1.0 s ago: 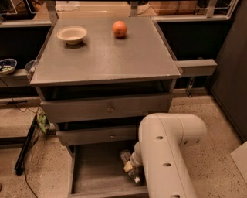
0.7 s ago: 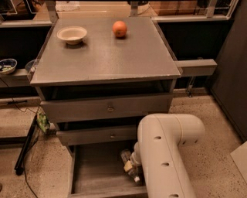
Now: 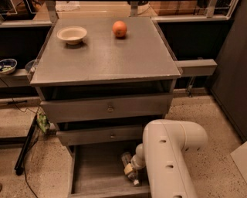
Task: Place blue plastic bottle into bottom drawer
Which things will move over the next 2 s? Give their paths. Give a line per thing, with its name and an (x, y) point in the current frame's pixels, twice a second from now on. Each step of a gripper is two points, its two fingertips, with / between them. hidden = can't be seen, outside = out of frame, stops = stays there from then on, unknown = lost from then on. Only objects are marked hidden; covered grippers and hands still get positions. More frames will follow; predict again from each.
robot gripper: (125, 173)/(134, 169) (126, 174)/(135, 169) (126, 174)/(135, 170) (124, 174)/(136, 170) (120, 174)/(141, 170)

